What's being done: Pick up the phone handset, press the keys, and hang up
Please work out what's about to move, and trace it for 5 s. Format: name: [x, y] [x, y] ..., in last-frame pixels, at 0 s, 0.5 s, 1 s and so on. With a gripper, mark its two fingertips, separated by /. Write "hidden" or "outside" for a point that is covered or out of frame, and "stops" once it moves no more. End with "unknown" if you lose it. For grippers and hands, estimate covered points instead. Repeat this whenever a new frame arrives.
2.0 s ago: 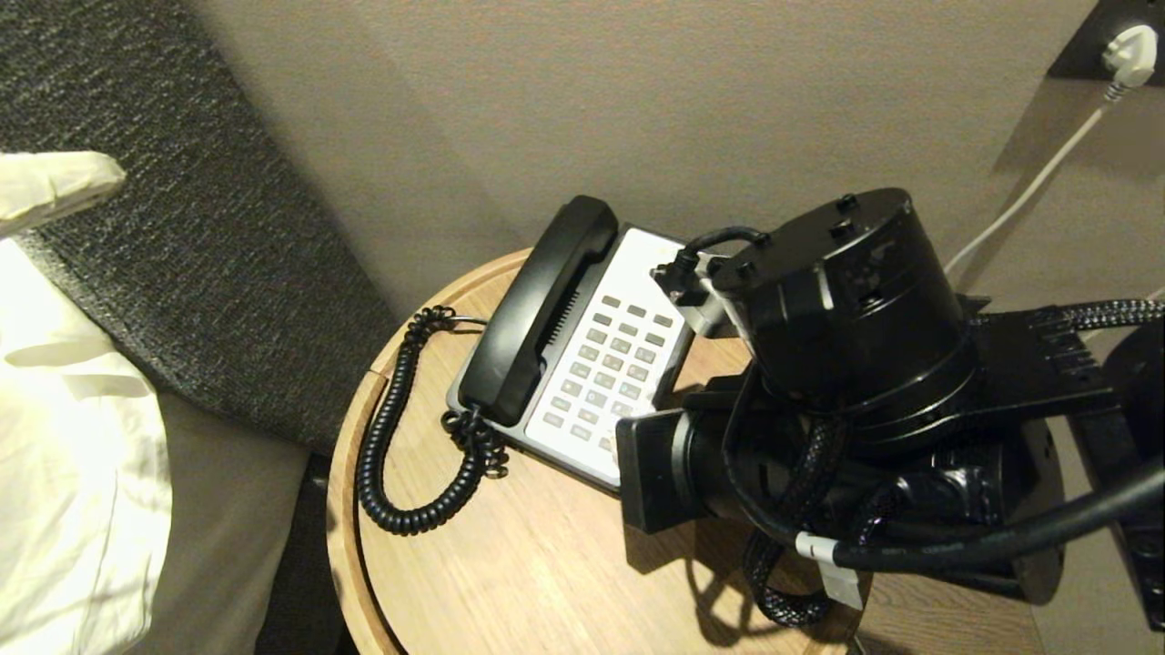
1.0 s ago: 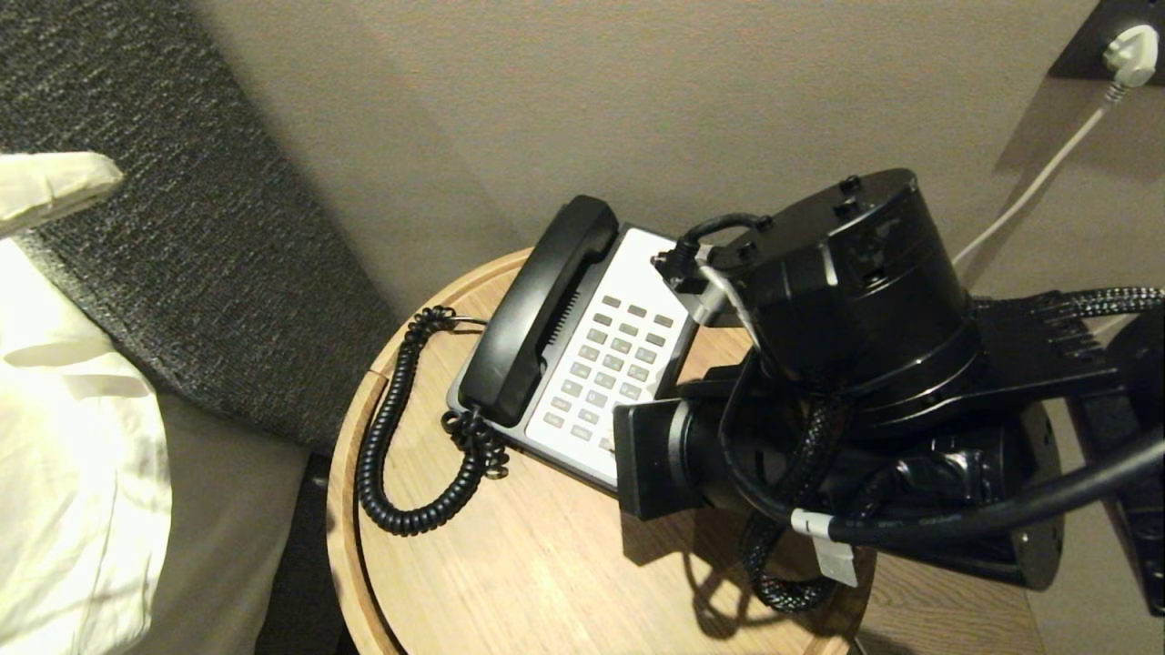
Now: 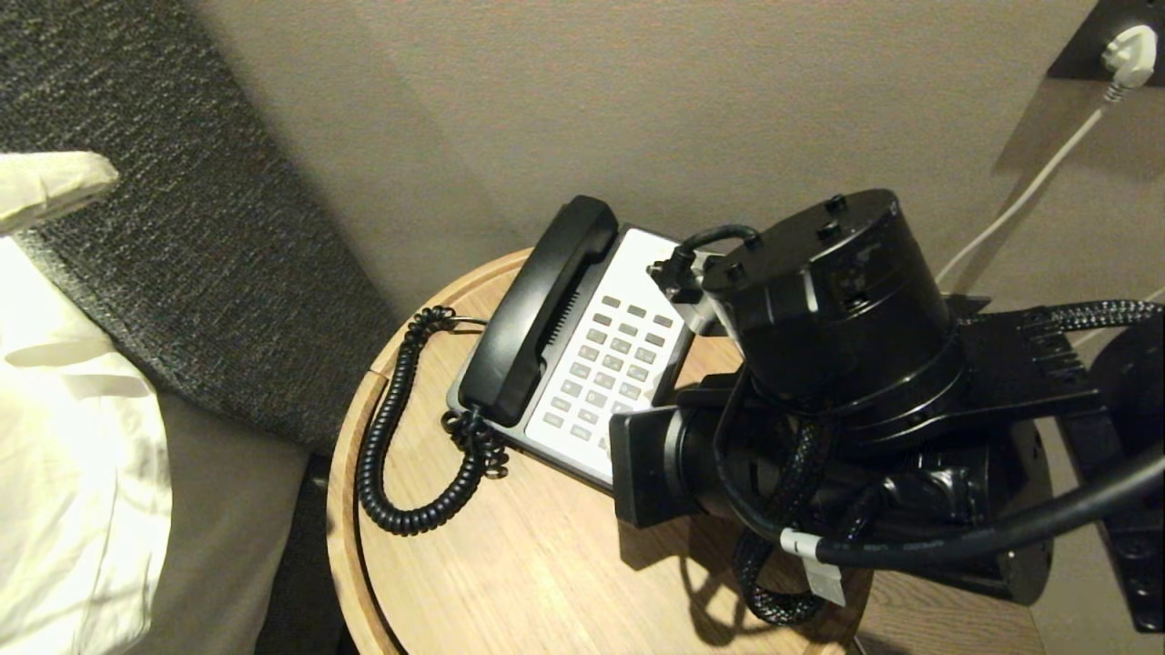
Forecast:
left gripper: [115, 167]/[118, 176] [120, 176]/[123, 185] [121, 179]/[125, 188] [122, 181]/[125, 191] [99, 202]/[103, 211] [71, 226]/[75, 235] outside outside outside outside outside
right gripper: [612, 429]/[612, 438] [603, 428]/[603, 437] [604, 432]/[604, 441] [606, 436]/[606, 445] [626, 429]/[626, 439] [650, 420]/[650, 429] [702, 402]/[702, 412] [753, 386]/[753, 397] [776, 387]/[776, 400] [812, 382]/[812, 393] outside

